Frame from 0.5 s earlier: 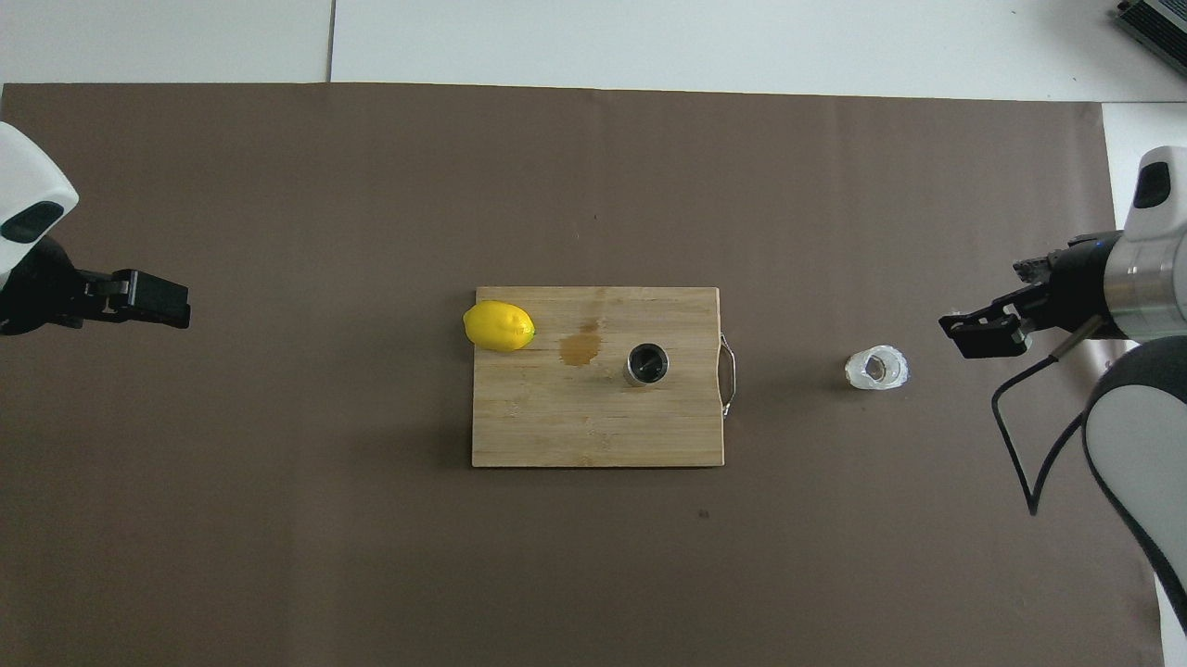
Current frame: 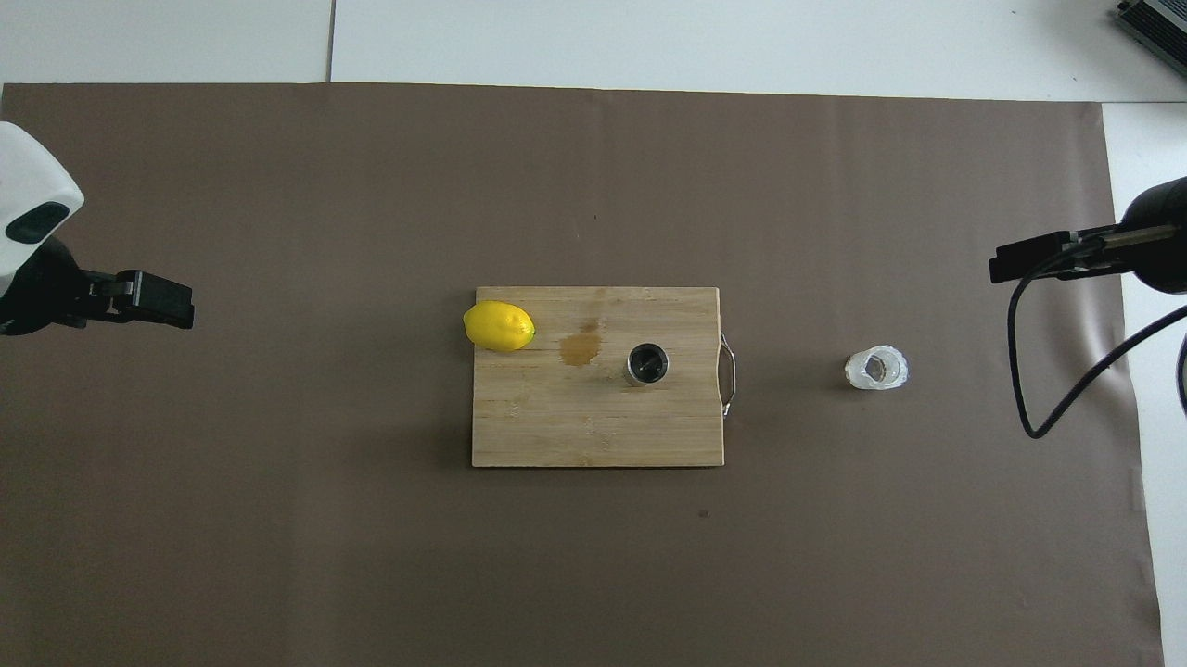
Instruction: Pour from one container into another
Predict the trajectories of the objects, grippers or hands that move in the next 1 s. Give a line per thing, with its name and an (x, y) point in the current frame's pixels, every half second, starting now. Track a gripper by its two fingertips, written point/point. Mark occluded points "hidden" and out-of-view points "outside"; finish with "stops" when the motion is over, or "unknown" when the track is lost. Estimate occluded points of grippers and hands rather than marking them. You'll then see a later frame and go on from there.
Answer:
robot's right gripper: (1091, 264)/(994, 271) (1091, 306)/(993, 304) (1089, 319)/(990, 313)

